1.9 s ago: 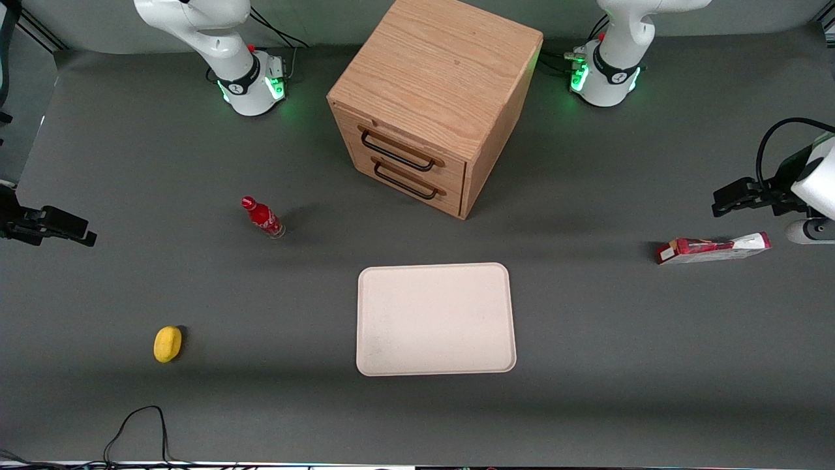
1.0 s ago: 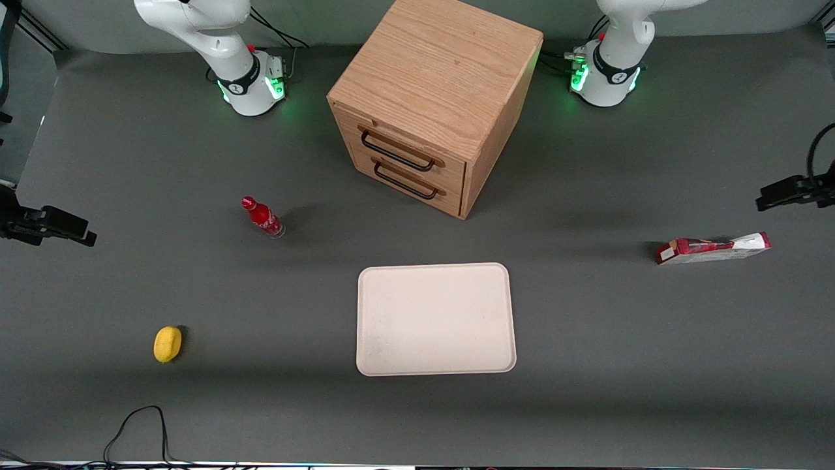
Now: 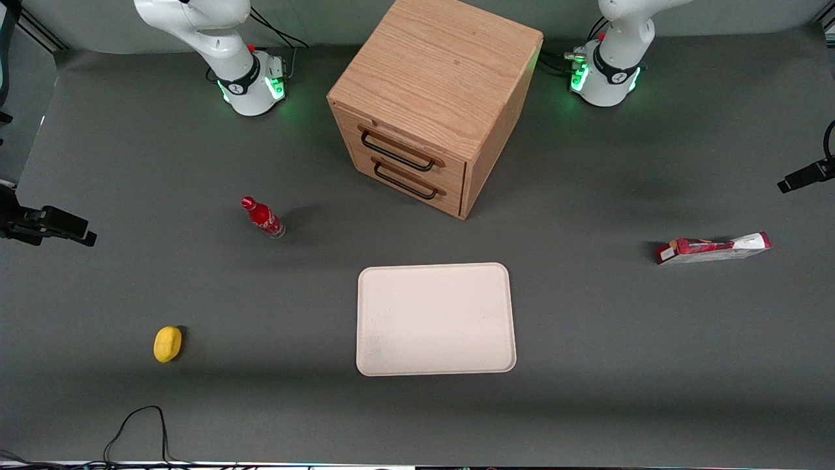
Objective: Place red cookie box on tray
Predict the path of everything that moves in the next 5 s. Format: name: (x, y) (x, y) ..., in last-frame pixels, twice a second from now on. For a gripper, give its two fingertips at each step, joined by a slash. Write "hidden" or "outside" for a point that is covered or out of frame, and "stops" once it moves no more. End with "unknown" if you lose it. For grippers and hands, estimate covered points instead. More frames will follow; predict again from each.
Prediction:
red cookie box: (712, 249) (712, 249) (712, 249) (712, 249) (712, 249) (713, 252) (713, 255) (715, 258) (741, 256) (793, 245) (778, 251)
right gripper: (780, 188)/(787, 180) (794, 209)/(790, 177) (790, 235)/(778, 191) (758, 256)/(745, 216) (739, 271)/(726, 233) (728, 269)/(719, 240) (718, 264)/(713, 246) (719, 262)/(715, 250) (750, 257)/(746, 246) outside (757, 249)/(765, 240)

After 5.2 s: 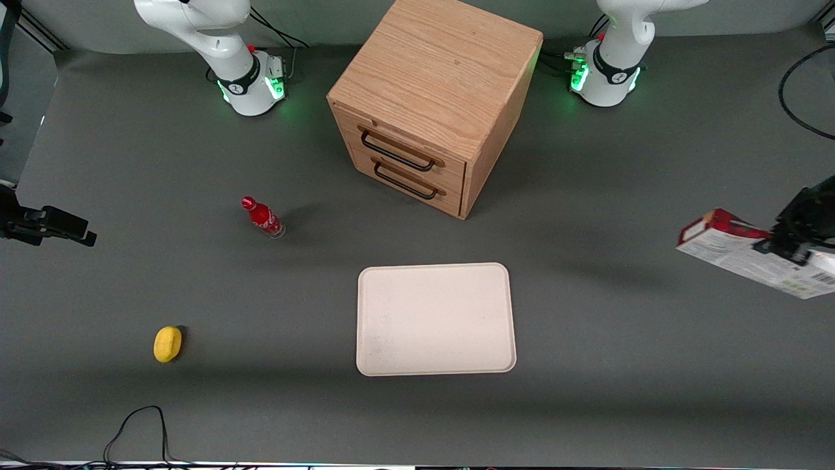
red cookie box: (762, 256) (646, 250) (541, 249) (523, 271) (505, 294) (497, 305) (496, 309) stops
right gripper: (757, 249)/(765, 240) (638, 243)/(647, 235) (524, 239)/(540, 236) (509, 266)/(524, 264) (494, 293)/(508, 292) (484, 303)/(505, 304) (478, 303)/(508, 305) (480, 290)/(517, 292) (524, 236)/(556, 236) (618, 211)/(633, 201) (687, 209)/(688, 194)

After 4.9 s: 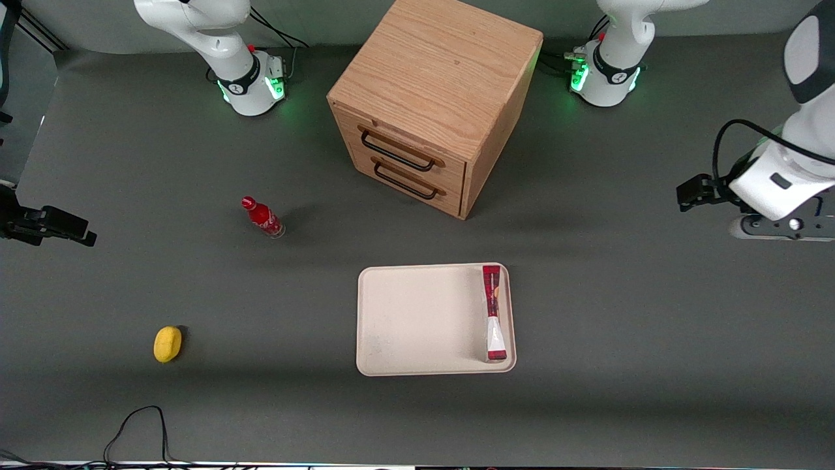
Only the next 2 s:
right gripper: (680, 206)/(681, 192) (704, 215)/(704, 200) (713, 215)/(711, 200) stops

